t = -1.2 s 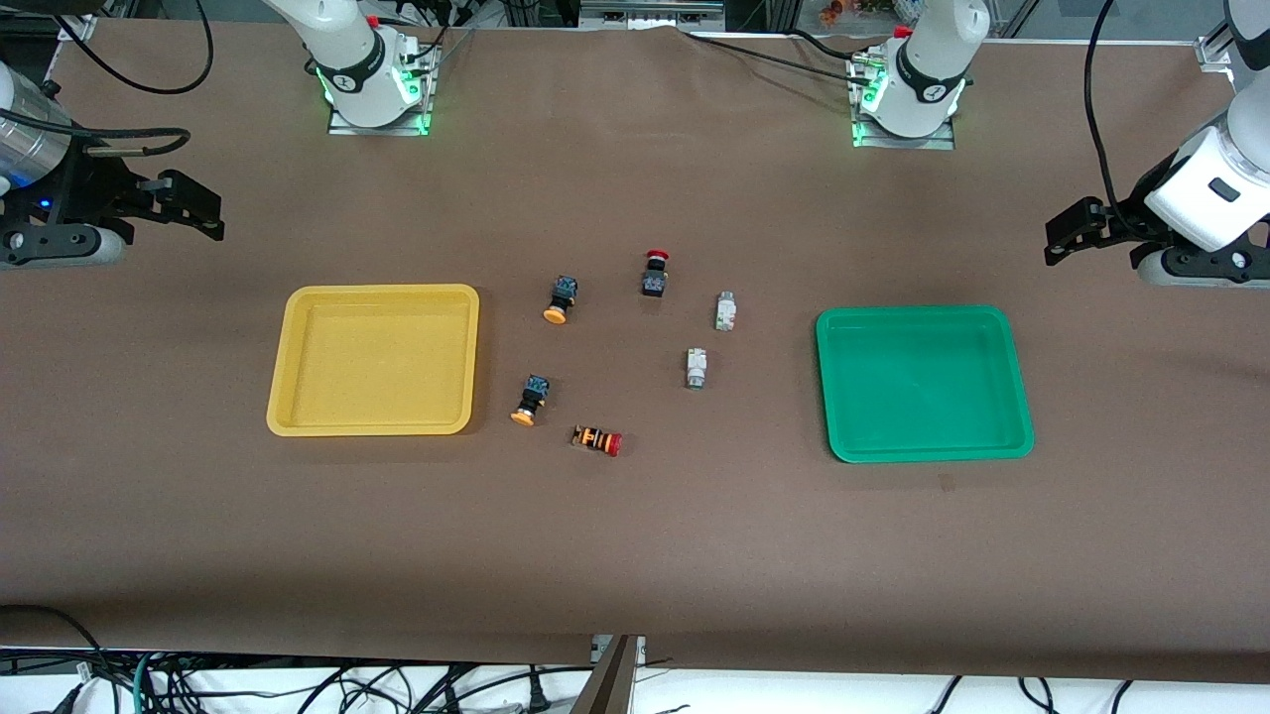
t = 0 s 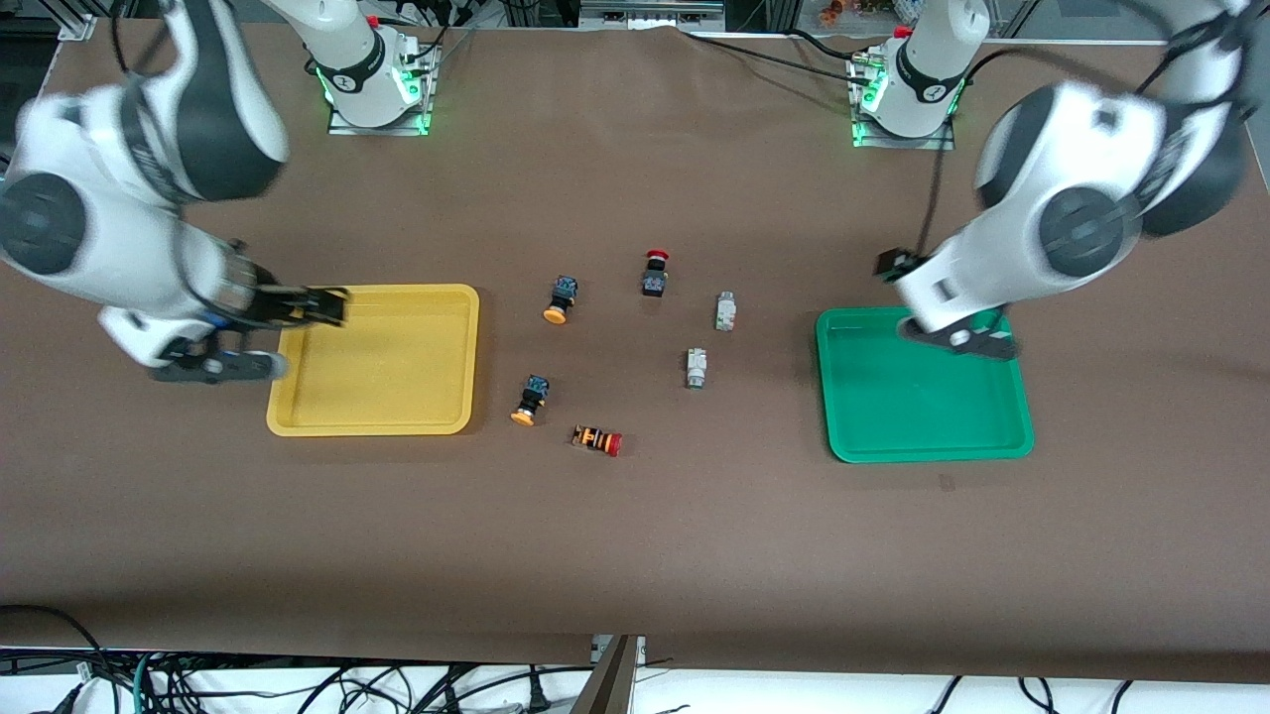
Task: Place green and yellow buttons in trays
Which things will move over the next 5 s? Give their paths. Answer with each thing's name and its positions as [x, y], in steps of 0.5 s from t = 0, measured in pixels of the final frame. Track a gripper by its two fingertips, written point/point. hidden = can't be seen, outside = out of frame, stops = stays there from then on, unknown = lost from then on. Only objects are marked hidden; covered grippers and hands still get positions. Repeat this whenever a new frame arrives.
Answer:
yellow push button: [560, 299] [560, 299] [560, 299] [560, 299] [499, 320] [420, 347] hidden hidden [387, 363] stops
yellow push button: [530, 401] [530, 401] [530, 401] [530, 401] [530, 401] [530, 401] [530, 401] [530, 401] [530, 401] [524, 401] [495, 396]
white-bodied green button: [726, 311] hidden hidden hidden hidden hidden hidden [875, 357] stops
robot's left gripper: [888, 277]/[953, 291] [751, 332]/[807, 344] [707, 317]/[758, 329] [707, 306]/[737, 314] [768, 313]/[787, 317] [869, 354]/[891, 358] [862, 360]/[918, 371] [879, 354]/[937, 365] stops
robot's right gripper: [272, 318]/[338, 318] [460, 304]/[513, 320] [522, 292]/[568, 310] [551, 284]/[590, 299] [558, 289]/[577, 296] [427, 327]/[449, 331] [377, 345]/[402, 348] [447, 347]/[497, 357] [513, 365]/[560, 378] [520, 382]/[549, 389] [491, 385]/[513, 389]

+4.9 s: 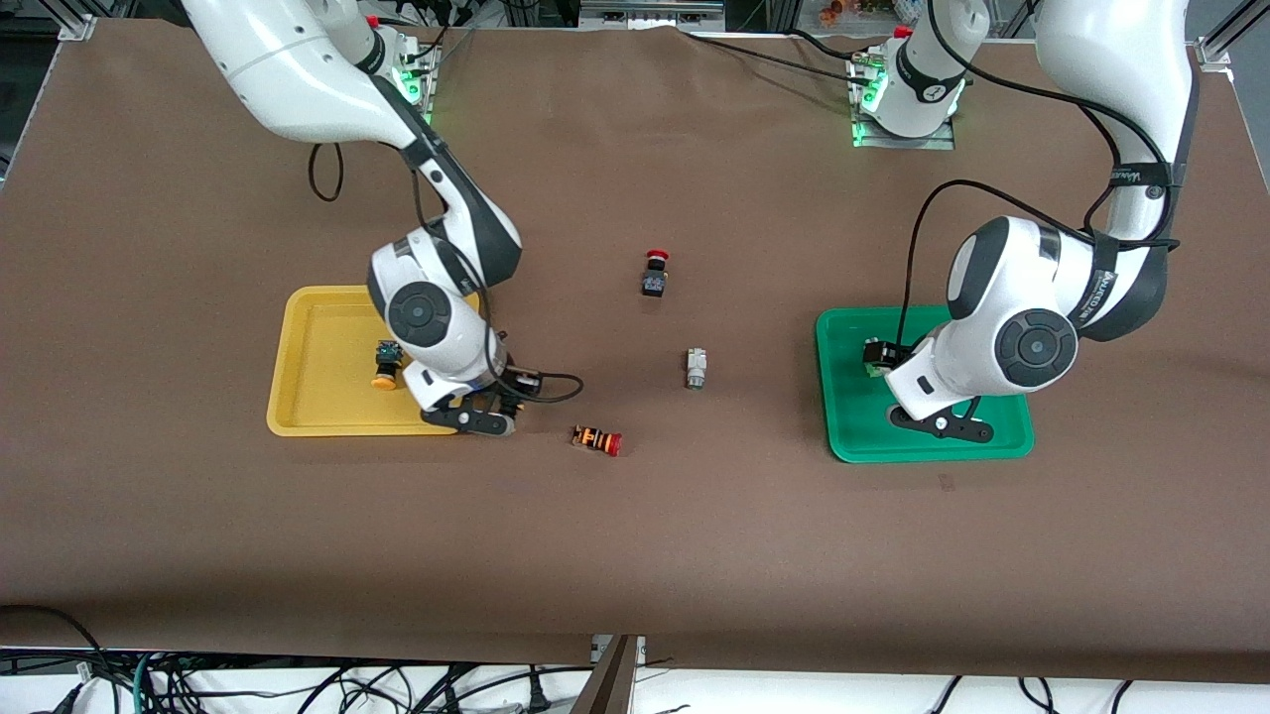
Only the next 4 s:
yellow push button: [508, 401] [421, 368] [426, 346] stops
white-bodied green button: [696, 369] [696, 369] [696, 369] hidden hidden hidden hidden hidden [929, 387]
robot's left gripper: [877, 361]/[937, 372] [877, 361]/[937, 372] [877, 363]/[937, 374] [787, 373]/[846, 384] [686, 370]/[739, 373] [676, 361]/[709, 362] [764, 371]/[783, 372] [917, 385]/[937, 389] [922, 393]/[962, 399]
robot's right gripper: [505, 389]/[526, 394] [413, 351]/[436, 352] [407, 333]/[444, 335] [267, 319]/[333, 316] [185, 245]/[263, 241] [146, 227]/[227, 225] [130, 225]/[205, 226] stops

